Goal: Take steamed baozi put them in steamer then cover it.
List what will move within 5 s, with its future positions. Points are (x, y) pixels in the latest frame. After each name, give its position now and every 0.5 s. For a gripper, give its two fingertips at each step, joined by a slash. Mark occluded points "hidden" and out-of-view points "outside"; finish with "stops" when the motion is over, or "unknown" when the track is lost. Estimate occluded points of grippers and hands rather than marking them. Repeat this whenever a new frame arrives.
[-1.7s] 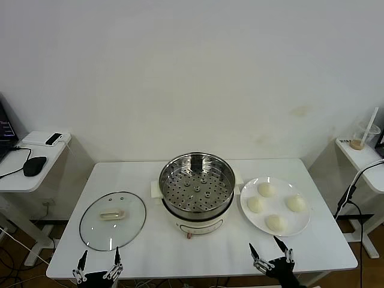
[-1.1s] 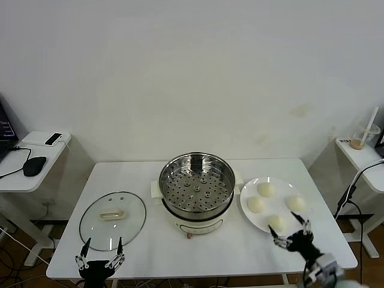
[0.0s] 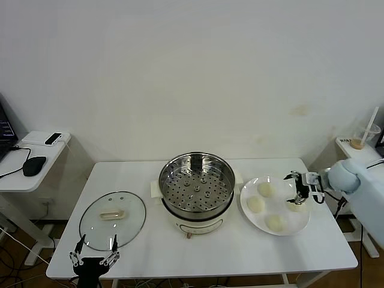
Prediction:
white baozi: (266, 190) (266, 189) (265, 189) (265, 187) (267, 174) (254, 158) (221, 150) (201, 163) (199, 169) stops
robot's left gripper: (87, 235)/(117, 235) (85, 235)/(114, 236) (84, 236)/(113, 236) (83, 235)/(113, 236) (86, 234)/(115, 234) (84, 230)/(113, 231) (77, 229)/(107, 229) (73, 228)/(103, 228) (71, 228)/(102, 227) stops
robot's right gripper: (283, 179)/(285, 199) (270, 178)/(273, 197) (267, 182)/(270, 199) (267, 183)/(270, 196) (270, 169)/(273, 183) (246, 142)/(250, 157) (203, 145)/(212, 159) (194, 162)/(206, 172) (192, 165)/(206, 173) (189, 165)/(204, 172) (194, 151)/(211, 165)

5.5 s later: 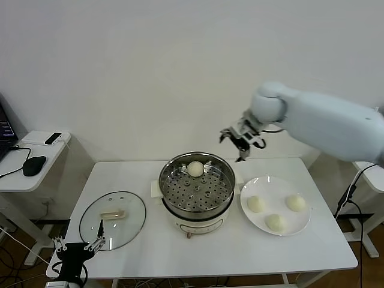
white baozi: (256, 204) (256, 204) (256, 204) (256, 204) (256, 204) (257, 203) (261, 192) (252, 166) (218, 159) (192, 170) (178, 182)
robot's left gripper: (73, 220)/(103, 220) (74, 217)/(105, 218) (72, 218)/(103, 219) (71, 218)/(102, 219) (69, 218)/(100, 219) (69, 219)/(100, 219) (70, 217)/(101, 218) (74, 215)/(105, 216) (69, 214)/(101, 215) (68, 213)/(100, 214) (65, 213)/(97, 213)
robot's right gripper: (236, 146)/(248, 167) (270, 172)/(278, 195) (273, 190)/(279, 211) (261, 192)/(265, 212) (255, 194)/(259, 212) (256, 198)/(259, 211) (263, 186)/(265, 198) (252, 151)/(254, 165) (208, 152)/(210, 166) (185, 171)/(186, 185) (179, 177)/(179, 190)

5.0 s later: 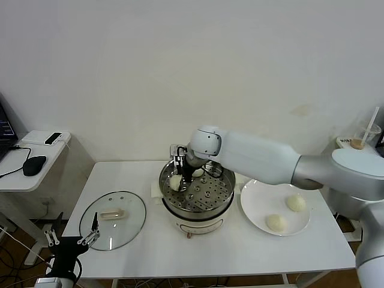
white baozi: (275, 223) (275, 223) (275, 223) (275, 223) (275, 223) (275, 223) (275, 223) (277, 221) (280, 210) (269, 185) (231, 178)
robot's left gripper: (65, 213)/(97, 213) (65, 212)/(97, 212) (66, 211)/(99, 212) (72, 212)/(104, 213) (74, 214)/(105, 215) (72, 216)/(103, 218) (70, 217)/(101, 218) (70, 217)/(101, 218) (70, 216)/(101, 217) (70, 214)/(102, 216) (64, 217)/(96, 217)
robot's right gripper: (179, 177)/(179, 190) (181, 171)/(182, 192) (211, 159)/(218, 181) (262, 176)/(270, 199) (284, 201)/(291, 224) (284, 210)/(290, 231) (277, 213)/(282, 233) (276, 215)/(280, 231) (282, 202)/(286, 217) (265, 167)/(269, 183) (218, 159)/(225, 175)

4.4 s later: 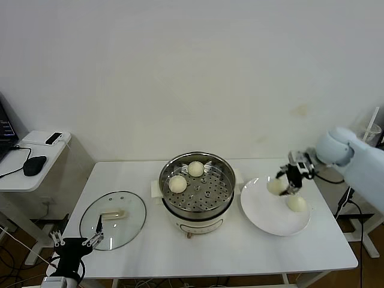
white baozi: (277, 186) (238, 180) (205, 179) (195, 196) (196, 202) stops
robot's left gripper: (71, 214)/(102, 216) (66, 216)/(98, 217) (58, 218)/(91, 217) (53, 218)/(86, 217) (52, 217)/(86, 216) (53, 214)/(86, 213) (59, 211)/(92, 211) (63, 212)/(95, 213) (61, 214)/(93, 215) stops
robot's right gripper: (272, 173)/(275, 190) (227, 156)/(232, 172) (197, 176)/(207, 191) (188, 193)/(203, 204) (188, 193)/(207, 206) (198, 169)/(216, 186) (249, 163)/(259, 185) (290, 181)/(296, 203) (302, 188)/(306, 209) (295, 191)/(298, 211) (294, 196)/(297, 212)

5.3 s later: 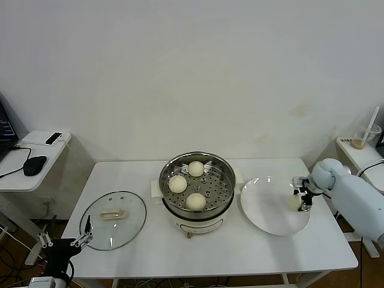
white baozi: (296, 202) (294, 182) (250, 154) (224, 168) (209, 179) (210, 181) stops
robot's left gripper: (59, 216)/(91, 216) (59, 213)/(91, 214) (60, 210)/(92, 211) (57, 209)/(90, 210) (58, 208)/(90, 208) (57, 208)/(89, 208) (58, 208)/(90, 208) (60, 206)/(92, 206) (64, 205)/(95, 206) (69, 201)/(98, 209) (85, 207)/(98, 222)
robot's right gripper: (296, 195)/(299, 210) (292, 174)/(295, 190) (247, 146)/(250, 164) (212, 159)/(214, 177) (209, 173)/(210, 189) (211, 175)/(212, 191) (212, 165)/(213, 185) (211, 153)/(208, 175) (228, 137)/(214, 156) (278, 148)/(254, 158) (334, 194)/(305, 195)

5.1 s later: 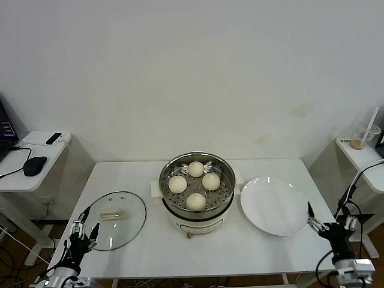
glass lid with cream handle: (113, 221) (113, 221) (113, 221) (113, 221) (111, 219) (104, 216) (91, 207) (88, 195) (126, 185) (161, 184) (187, 183)
robot's left gripper: (89, 208)/(99, 224) (103, 207)/(108, 223) (109, 200)/(113, 216) (108, 197)/(112, 211) (108, 200)/(110, 206) (104, 198)/(105, 199) (85, 190)/(86, 191) (79, 172)/(80, 174) (119, 160)/(120, 162) (156, 161)/(157, 163) (184, 157)/(184, 159)
robot's right gripper: (339, 200)/(310, 200) (353, 217)/(322, 216) (358, 227)/(327, 226) (356, 230)/(326, 229) (354, 231)/(323, 230) (351, 228)/(320, 227) (338, 223)/(309, 225) (326, 223)/(298, 226) (313, 228)/(287, 232) (298, 231)/(273, 237) (293, 234)/(269, 241)

